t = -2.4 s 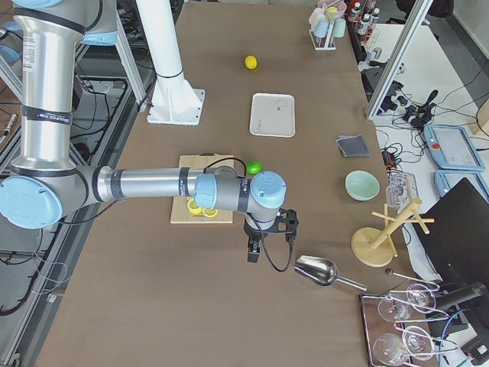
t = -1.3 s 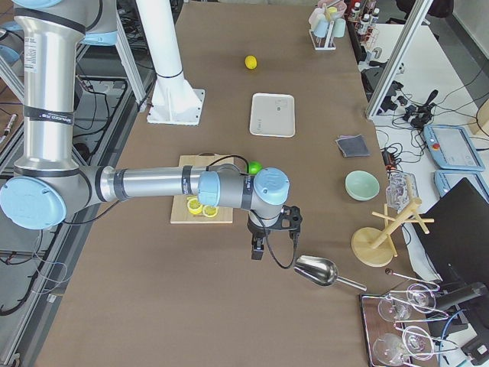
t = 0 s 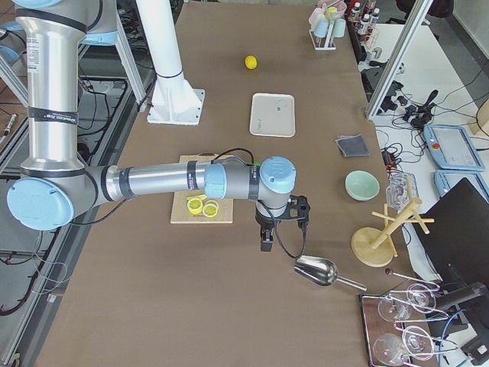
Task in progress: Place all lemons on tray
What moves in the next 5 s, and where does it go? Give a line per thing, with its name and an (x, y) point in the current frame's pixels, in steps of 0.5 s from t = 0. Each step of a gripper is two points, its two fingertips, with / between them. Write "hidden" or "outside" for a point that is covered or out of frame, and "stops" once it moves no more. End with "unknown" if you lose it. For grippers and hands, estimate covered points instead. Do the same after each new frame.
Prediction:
left gripper: (266, 251)/(267, 241) (276, 237)/(277, 227) (282, 227)/(282, 218) (284, 220)/(284, 211) (286, 213)/(286, 203) (288, 204)/(287, 195) (287, 197)/(287, 189) (287, 189)/(286, 180) (285, 185)/(285, 178) (285, 179)/(285, 172) (285, 173)/(286, 166)
right gripper: outside outside outside outside (257, 43)/(270, 42) (250, 54)/(264, 52) (248, 58)/(262, 56) (247, 60)/(261, 59) (246, 61)/(259, 60) (244, 60)/(256, 59) (241, 59)/(253, 58)

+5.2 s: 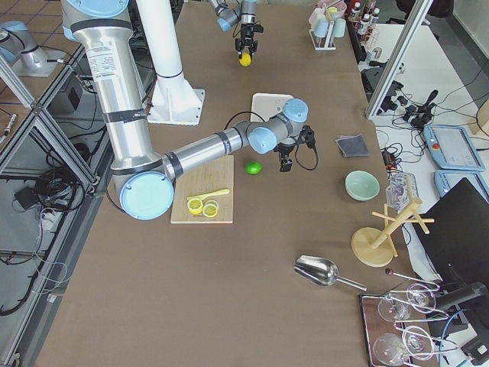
yellow lemon: (245, 59) (252, 61) (258, 62) (265, 64) (266, 70) (267, 75) (268, 80) hidden hidden hidden hidden
green lemon: (254, 167) (254, 167) (254, 167) (254, 167) (254, 167) (254, 167) (259, 163) (264, 151) (267, 135) (270, 128) (272, 126)
left gripper: (285, 171)/(286, 164) (276, 172)/(277, 165) (268, 172)/(269, 165) (259, 172)/(260, 165) (255, 173)/(257, 166) (252, 174)/(254, 166) (257, 170)/(258, 162) (261, 157)/(263, 150) (264, 141)/(266, 134) (267, 134)/(268, 127) (269, 132)/(270, 126)
right gripper: (240, 59)/(251, 58) (247, 60)/(256, 59) (255, 62)/(261, 60) (262, 63)/(266, 60) (264, 69)/(267, 66) (265, 75)/(268, 72) (267, 80)/(269, 76) (267, 84)/(269, 80) (266, 87)/(268, 83) (270, 82)/(272, 78) (277, 72)/(280, 69)

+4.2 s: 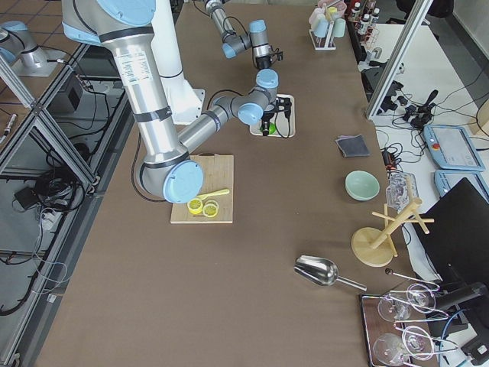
left gripper: (265, 135)/(267, 128) (267, 133)/(269, 126) (270, 132)/(271, 125) (272, 130)/(273, 124) (273, 130)/(274, 123) (274, 138)/(275, 131) (277, 174)/(278, 166) (280, 209)/(281, 200) (277, 243)/(278, 233) (267, 273)/(268, 262) (268, 272)/(269, 261)
right gripper: (265, 88)/(267, 84) (272, 78)/(275, 75) (280, 68)/(282, 65) (287, 59)/(290, 56) (285, 48)/(291, 44) (284, 38)/(292, 32) (285, 27)/(290, 22) (286, 16)/(289, 12) (287, 10)/(288, 6) outside outside

